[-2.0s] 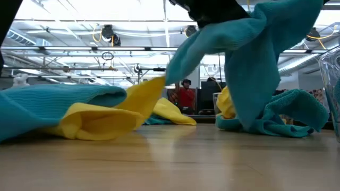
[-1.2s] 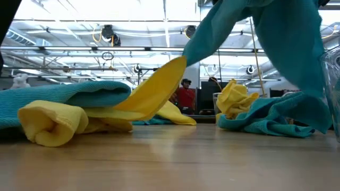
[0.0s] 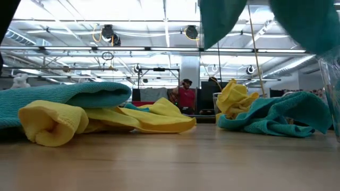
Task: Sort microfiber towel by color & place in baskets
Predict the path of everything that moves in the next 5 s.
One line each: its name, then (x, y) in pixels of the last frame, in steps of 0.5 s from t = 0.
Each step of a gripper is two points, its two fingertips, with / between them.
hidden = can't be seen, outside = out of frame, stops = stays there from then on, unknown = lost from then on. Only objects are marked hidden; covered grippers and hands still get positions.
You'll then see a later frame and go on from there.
teal microfiber towel: (282, 5) (282, 9) (279, 13) (274, 18) (283, 14) (294, 8) (303, 3) hidden hidden hidden hidden
left gripper: outside outside outside outside outside outside outside (206, 13)/(210, 9) (205, 15)/(210, 11) (204, 17)/(208, 13) (200, 21)/(204, 18)

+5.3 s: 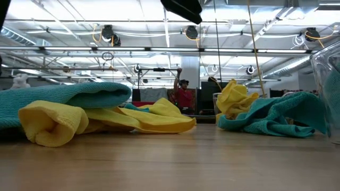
teal microfiber towel: (337, 74) (336, 68) (335, 61) (335, 61) (335, 61) (335, 61) (335, 61) (335, 61) (335, 61) (335, 61) (331, 63)
left gripper: (198, 24)/(202, 21) (197, 24)/(201, 21) (197, 25)/(200, 22) outside outside outside outside outside outside outside (312, 30)/(317, 22)

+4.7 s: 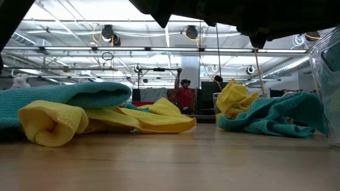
teal microfiber towel: (335, 61) (328, 64) (335, 72) (333, 64) stops
teal microfiber towel: (277, 116) (277, 116) (277, 116) (277, 116) (277, 116) (277, 119) (276, 121) (276, 124) (281, 102) (293, 61) hidden
clear plastic basket: (328, 88) (321, 85) (324, 85) stops
left gripper: outside (312, 30)/(317, 22) outside (235, 22)/(240, 16) (220, 37)/(225, 32) (217, 39)/(222, 34) (215, 41)/(219, 37) (213, 43)/(218, 38) stops
right gripper: outside outside outside outside (325, 20)/(339, 25) (302, 68)/(322, 76) (278, 116)/(305, 127) (288, 123)/(301, 127) (288, 82)/(295, 83) (282, 13)/(287, 15) outside

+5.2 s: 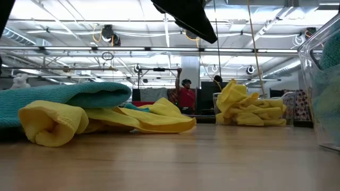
left gripper: (212, 44)/(217, 39) (215, 43)/(219, 39) (216, 44)/(222, 37) (217, 45)/(225, 35) (218, 46)/(227, 34) (217, 46)/(226, 35) (217, 47)/(225, 35) (201, 52)/(203, 35) (163, 77)/(170, 71) (152, 103)/(160, 99) (151, 124)/(158, 117)

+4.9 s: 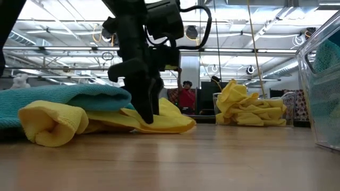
teal microfiber towel: (50, 105) (51, 104) (60, 103) (99, 103) (137, 106) (131, 108) (121, 111) (113, 114) (107, 116) (104, 117) (104, 117)
yellow microfiber towel: (104, 123) (104, 122) (116, 107) (151, 78) (175, 62) (164, 60) (148, 62) (147, 61) (158, 56) (193, 49) (239, 47)
yellow microfiber towel: (101, 124) (101, 124) (118, 122) (169, 120) (211, 119) stops
left gripper: (149, 124)/(157, 117) (156, 121)/(161, 115) (164, 84)/(167, 81) (171, 35)/(173, 32) outside outside outside outside outside outside outside
right gripper: outside outside outside outside (220, 25)/(224, 31) (184, 27)/(190, 35) (156, 21)/(164, 31) (155, 14)/(163, 23) (173, 6)/(177, 11) (207, 2)/(210, 5) (244, 13)/(248, 16)

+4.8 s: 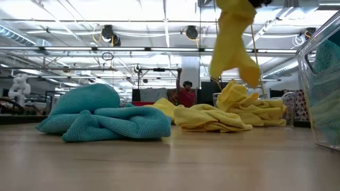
yellow microfiber towel: (234, 44) (246, 53) (252, 76) (253, 82) (253, 89) (254, 95) (259, 91) (263, 82) (265, 84) (268, 80) (264, 84)
left gripper: outside outside (169, 6)/(173, 2) (169, 9)/(173, 4) (169, 12)/(173, 7) (169, 15)/(174, 10) (170, 16)/(175, 11) (172, 19)/(176, 14) (178, 18)/(182, 13) (178, 20)/(183, 15) (177, 21)/(182, 16)
right gripper: (242, 4)/(245, 7) (246, 25)/(251, 29) (250, 56)/(254, 58) (254, 74)/(259, 75) (259, 91)/(264, 92) (263, 109)/(268, 109) (268, 97)/(274, 98) (273, 79)/(277, 80) (277, 84)/(282, 86) (292, 72)/(305, 74) (275, 78)/(287, 80)

